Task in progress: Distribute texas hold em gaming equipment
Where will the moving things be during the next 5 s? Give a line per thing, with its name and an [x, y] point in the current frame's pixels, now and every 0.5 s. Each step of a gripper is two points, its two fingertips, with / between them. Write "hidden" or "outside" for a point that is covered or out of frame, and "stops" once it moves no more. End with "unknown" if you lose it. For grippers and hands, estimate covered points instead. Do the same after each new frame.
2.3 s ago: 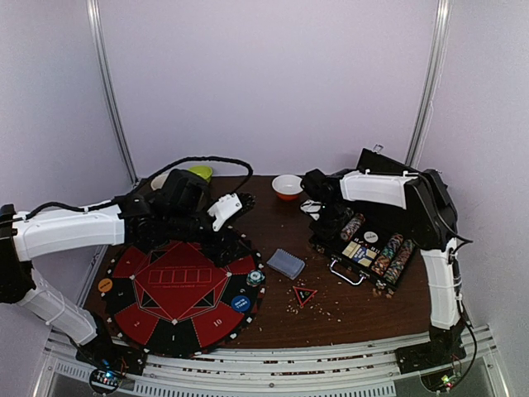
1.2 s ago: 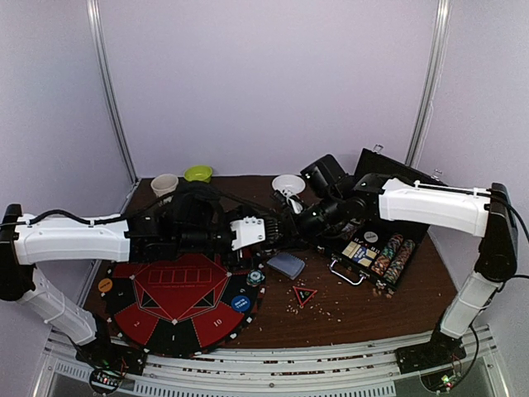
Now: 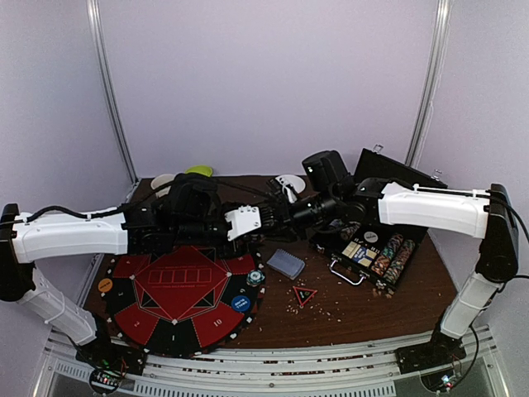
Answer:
small stack of poker chips: hidden hidden [248, 241] hidden hidden hidden hidden hidden hidden [109, 264] [109, 264]
left gripper: [265, 240]/[259, 247] [265, 240]/[259, 246] [254, 243]/[248, 248] [205, 243]/[199, 248] [144, 243]/[139, 247] [118, 255]/[111, 258] [114, 265]/[106, 268] [114, 265]/[106, 268] [115, 263]/[104, 268] [111, 234]/[111, 243] [118, 200]/[119, 212]
right gripper: [263, 235]/[266, 241] [263, 235]/[266, 241] [262, 234]/[267, 242] [275, 230]/[280, 237] [292, 224]/[298, 230] [303, 222]/[308, 228] [308, 221]/[312, 226] [308, 218]/[313, 224] [309, 213]/[314, 219] [313, 213]/[319, 218] [294, 252]/[302, 266]

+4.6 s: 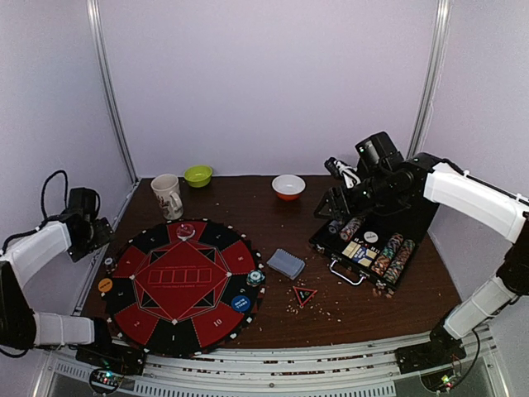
deck of blue-backed cards: [286, 264] [286, 264] [285, 263] [285, 263] [284, 261] [276, 250] [260, 237] [245, 238] [234, 238] stops
left gripper: [110, 227]/[112, 237] [121, 191]/[121, 204] [127, 189]/[126, 203] [130, 187]/[127, 203] [133, 185]/[128, 202] [153, 192]/[147, 207] [186, 206]/[180, 217] [208, 215]/[203, 227] [227, 224]/[224, 235] [232, 223]/[229, 234] [227, 225]/[224, 232]
right gripper: [314, 213]/[320, 218] [287, 265]/[296, 281] [286, 263]/[293, 280] [284, 261]/[290, 278] [284, 259]/[289, 276] [278, 248]/[284, 265] [264, 234]/[271, 252] [250, 234]/[258, 251] [239, 233]/[247, 250] stops

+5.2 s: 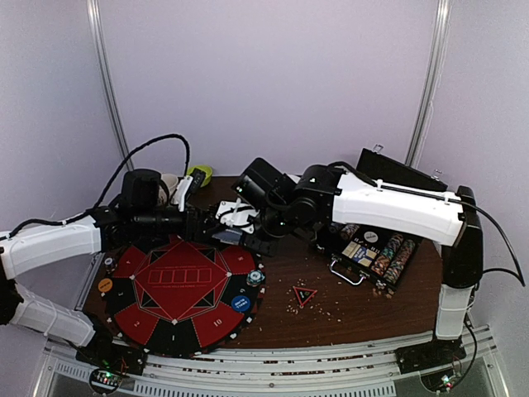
deck of blue-backed cards: [234, 238] [234, 238] [234, 239] [235, 239] [235, 239] [235, 239] [235, 239] [238, 238] [239, 237] [242, 234] [244, 231]
blue-backed playing card: [228, 236] [228, 236] [229, 236] [229, 237] [229, 237] [229, 237] [228, 237] [212, 220] [166, 201] [139, 218] [113, 234]
left gripper: [225, 225]/[222, 231] [222, 223]/[220, 226] [216, 216]/[213, 221] [211, 211]/[208, 216] [228, 226]/[223, 234] [229, 226]/[224, 232] [224, 225]/[222, 229] [203, 211]/[201, 214] [154, 197]/[153, 200] [129, 214]/[129, 217] [106, 231]/[105, 233]
right gripper: [239, 233]/[246, 250] [239, 233]/[246, 250] [240, 234]/[247, 250] [241, 235]/[248, 251] [241, 235]/[248, 251] [241, 235]/[248, 251] [242, 235]/[249, 251] [244, 234]/[250, 250] [244, 233]/[251, 249] [247, 230]/[254, 246] [250, 227]/[257, 243]

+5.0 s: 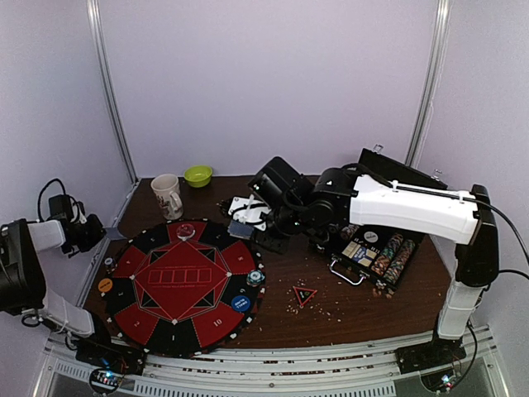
blue-backed playing card: [113, 234] [121, 237] [128, 240] [126, 242] stops
left gripper: [106, 231]/[105, 233] [113, 232]/[112, 235] [120, 234]/[119, 237] [116, 233]/[115, 238] [122, 213]/[121, 219] [184, 210]/[185, 219] [240, 207]/[241, 219] [242, 208]/[244, 219] [244, 208]/[246, 218] [240, 208]/[240, 216] [235, 207]/[234, 212]

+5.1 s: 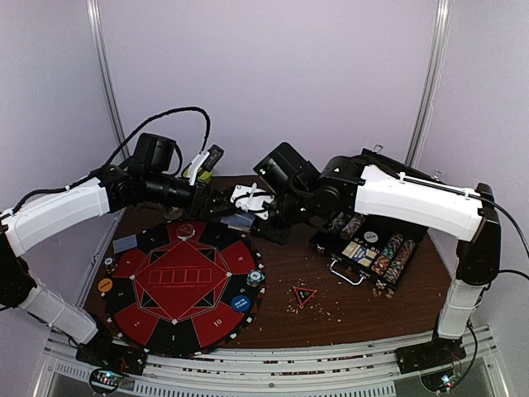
blue-backed playing card: [237, 219] [237, 219] [237, 219] [236, 218] [219, 195] [143, 178] [123, 218] [125, 232] [125, 241] stops
left gripper: [234, 207]/[233, 212] [233, 207]/[232, 210] [231, 210]/[231, 212] [230, 208]/[229, 211] [208, 188]/[207, 191] [133, 176]/[133, 179] [115, 215]/[115, 218] [119, 229]/[118, 231] [118, 238]/[117, 241] [122, 229]/[117, 238] [171, 174]/[168, 179]

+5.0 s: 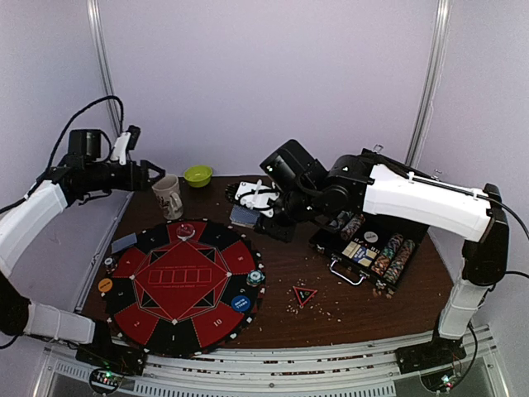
deck of blue-backed cards: [246, 218] [246, 218] [246, 218] [246, 219] [246, 219] [246, 219] [246, 219] [248, 220] [253, 219] stops
blue-backed playing card: hidden hidden hidden hidden [241, 217] [241, 217] [239, 215] [214, 190] [200, 235] [213, 299] [235, 325]
left gripper: [165, 171]/[163, 176] [226, 202]/[223, 208] [242, 204]/[242, 212] [245, 205]/[247, 213] [238, 202]/[236, 208] [236, 204]/[235, 207] [231, 203]/[230, 206] [201, 184]/[200, 188] [186, 229]/[186, 232] [201, 290]/[199, 294] [225, 315]/[222, 318]

